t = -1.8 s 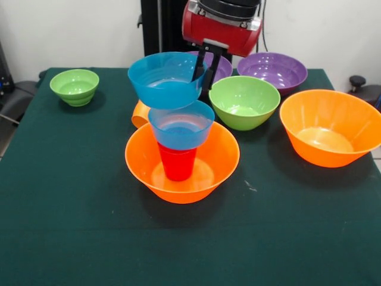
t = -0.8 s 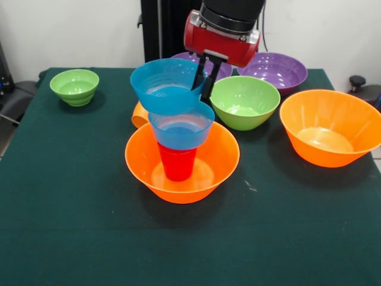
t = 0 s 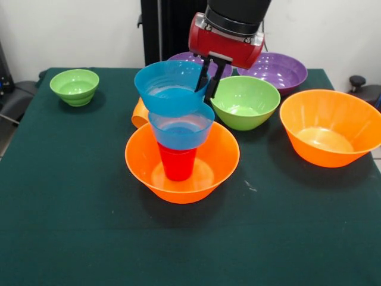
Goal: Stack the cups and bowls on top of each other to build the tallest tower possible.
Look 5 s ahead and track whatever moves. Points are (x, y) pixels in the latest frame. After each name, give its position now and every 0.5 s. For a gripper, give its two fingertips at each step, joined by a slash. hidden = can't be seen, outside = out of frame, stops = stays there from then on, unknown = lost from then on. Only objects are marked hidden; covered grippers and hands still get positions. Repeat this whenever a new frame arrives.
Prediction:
translucent blue bowl: (172, 88) (168, 88) (162, 87) (167, 88) (176, 90) (170, 91) (166, 91) (168, 90) (172, 90) (178, 106) (179, 117)
gripper: (205, 97)/(205, 97) (201, 98)/(201, 98) (195, 97)/(195, 97) (199, 98)/(199, 98) (208, 100)/(208, 100) (200, 101)/(200, 101) (196, 102)/(196, 102) (198, 101)/(198, 101) (204, 100)/(204, 100) (204, 101)/(203, 101) (214, 105)/(192, 97)

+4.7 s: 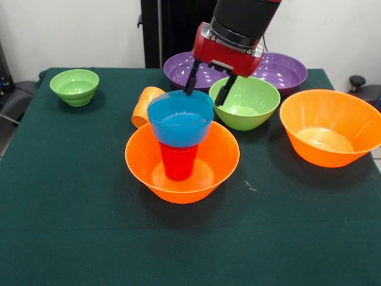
gripper: (215, 105)/(192, 97) (213, 106)/(191, 97) (211, 104)/(188, 95) (209, 95)/(185, 86) (195, 91)/(171, 82) (185, 85)/(162, 75) (175, 78)/(152, 69) (159, 74)/(137, 65) (151, 72)/(130, 64) (134, 75)/(114, 67) (120, 77)/(100, 70)

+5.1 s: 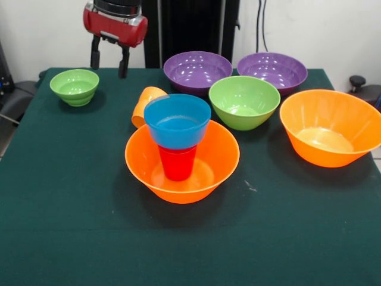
gripper: (120, 77)/(101, 70) (136, 77)/(116, 71) (99, 72)/(82, 66) (65, 62)/(49, 55) (74, 60)/(57, 54) (90, 63)/(72, 58) (99, 68)/(81, 64) (103, 71)/(86, 67) (102, 72)/(85, 69) (101, 75)/(83, 71) (103, 86)/(85, 83)

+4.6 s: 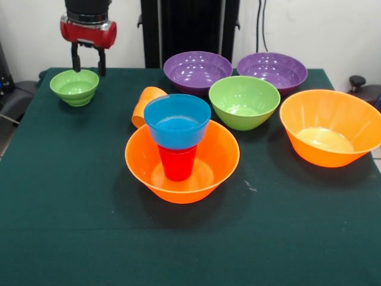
gripper: (101, 76)/(83, 73) (104, 88)/(87, 85) (101, 91)/(101, 91) (100, 91)/(100, 91) (107, 92)/(89, 89) (108, 95)/(90, 93) (111, 98)/(93, 96) (93, 92)/(76, 90) (85, 89)/(68, 86) (98, 90)/(80, 87) (104, 88)/(86, 86)

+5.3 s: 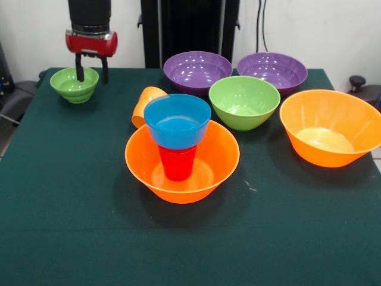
small ribbed green bowl: (74, 85) (74, 85) (89, 79) (97, 73) (96, 71) (87, 72) (82, 73) (80, 73) (76, 73) (73, 74) (73, 74)
gripper: (104, 84)/(87, 82) (105, 80)/(88, 78) (124, 84)/(110, 83) (118, 84)/(118, 84) (106, 80)/(106, 80) (99, 78)/(83, 76) (95, 79)/(79, 77) (98, 81)/(82, 79) (116, 82)/(99, 81) (106, 72)/(89, 69) (89, 61)/(71, 56)

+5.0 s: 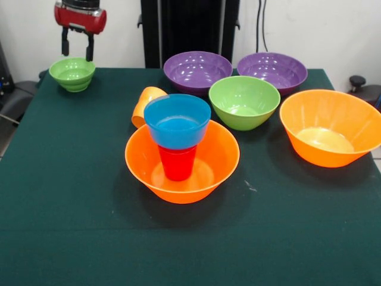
gripper: (89, 61)/(71, 56) (93, 61)/(76, 56) (101, 62)/(85, 58) (111, 65)/(95, 62) (114, 66)/(98, 63) (109, 66)/(94, 63) (106, 69)/(91, 66) (103, 73)/(89, 71) (108, 79)/(93, 77) (110, 81)/(95, 79) (101, 80)/(100, 80)

